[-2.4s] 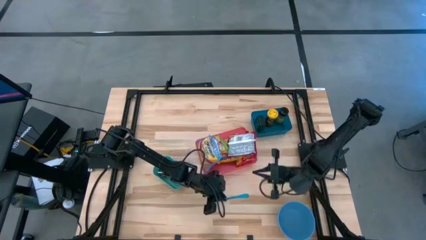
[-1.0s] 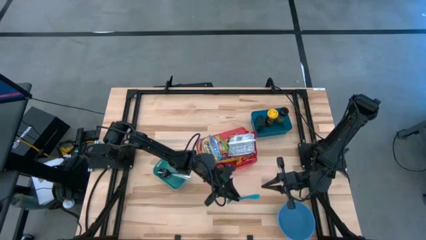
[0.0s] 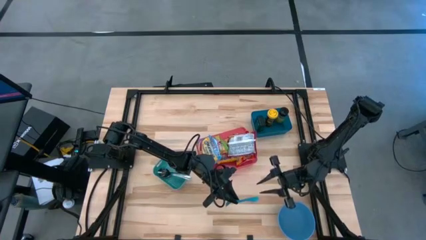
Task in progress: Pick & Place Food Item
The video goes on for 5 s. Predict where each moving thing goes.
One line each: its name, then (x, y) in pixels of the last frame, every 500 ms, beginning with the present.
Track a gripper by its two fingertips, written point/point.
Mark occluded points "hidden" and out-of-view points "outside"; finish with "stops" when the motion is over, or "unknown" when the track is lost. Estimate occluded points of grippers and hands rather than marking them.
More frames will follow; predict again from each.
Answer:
teal plastic spoon: (242, 201) (242, 201) (242, 201) (242, 201) (242, 201) (242, 201) (242, 201) (242, 194) (241, 179) (239, 164) (235, 155)
robot's left gripper: (238, 202)/(237, 203) (238, 202)/(237, 203) (238, 202)/(237, 203) (238, 202)/(237, 203) (238, 202)/(237, 203) (238, 202)/(237, 203) (239, 197)/(236, 202) (237, 193)/(235, 197) (227, 168)/(228, 172) (215, 160)/(217, 164) (213, 160)/(215, 163)
robot's right gripper: (260, 193)/(258, 185) (257, 197)/(254, 187) (257, 200)/(253, 190) (251, 202)/(249, 196) (251, 201)/(250, 197) (251, 200)/(250, 199) (250, 199)/(250, 199) (250, 196)/(249, 196) (249, 183)/(249, 182) (248, 164)/(248, 163) (245, 154)/(245, 154)

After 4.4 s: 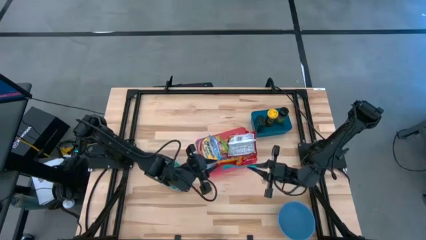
teal plastic spoon: (240, 167) (235, 155) (234, 155) (233, 155) (233, 155) (233, 155) (232, 155) (226, 156) (212, 168) (196, 182) (185, 178)
robot's left gripper: (218, 161)/(219, 165) (213, 160)/(215, 163) (215, 160)/(217, 163) (217, 157)/(218, 160) (217, 157)/(218, 159) (217, 157)/(217, 157) (217, 157)/(217, 157) (208, 153)/(208, 153) (197, 165)/(197, 165) (179, 177)/(179, 177) (163, 170)/(163, 170)
robot's right gripper: (249, 167)/(249, 167) (245, 155)/(245, 155) (245, 154)/(245, 154) (244, 153)/(244, 153) (244, 153)/(244, 153) (244, 153)/(244, 152) (244, 154)/(244, 151) (243, 160)/(246, 151) (246, 169)/(248, 160) stops

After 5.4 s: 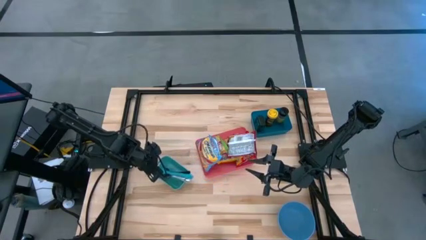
robot's left gripper: (157, 170)/(157, 170) (159, 169)/(159, 169) (158, 172)/(158, 172) (158, 172)/(158, 172) (158, 171)/(158, 172) (158, 169)/(160, 171) (167, 167)/(167, 168) (179, 155)/(179, 155) (177, 152)/(177, 152) (177, 153)/(177, 153) (175, 165)/(174, 165)
robot's right gripper: (246, 169)/(248, 162) (246, 169)/(248, 162) (246, 169)/(248, 162) (246, 169)/(248, 162) (246, 169)/(248, 162) (246, 169)/(248, 162) (246, 169)/(248, 162) (246, 169)/(248, 162) (246, 169)/(248, 162) (243, 172)/(243, 171) (241, 182)/(241, 182)

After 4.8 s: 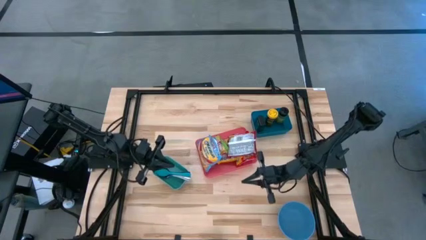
robot's left gripper: (175, 165)/(175, 165) (170, 162)/(170, 162) (161, 156)/(161, 156) (156, 151)/(156, 151) (154, 146)/(154, 146) (150, 144)/(150, 144) (146, 142)/(146, 142) (143, 141)/(143, 141) (141, 140)/(141, 140) (149, 147)/(149, 147) (155, 152)/(155, 152)
robot's right gripper: (242, 182)/(242, 182) (237, 173)/(237, 173) (242, 156)/(242, 156) (249, 148)/(249, 148) (254, 147)/(254, 147) (264, 133)/(264, 133) (277, 127)/(277, 127) (282, 127)/(282, 127) (282, 128)/(282, 128) (279, 128)/(279, 128) (274, 132)/(274, 132)

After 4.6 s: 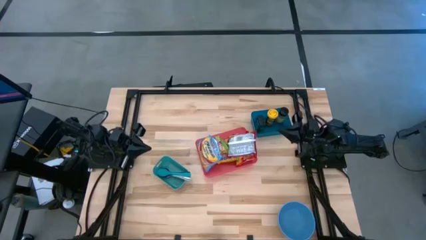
robot's left gripper: (151, 148)/(151, 148) (156, 152)/(156, 152) (158, 154)/(158, 154) (160, 156)/(160, 156) (164, 160)/(164, 160) stops
robot's right gripper: (278, 129)/(278, 129) (274, 132)/(274, 132) (270, 134)/(270, 134) (267, 138)/(267, 138) stops

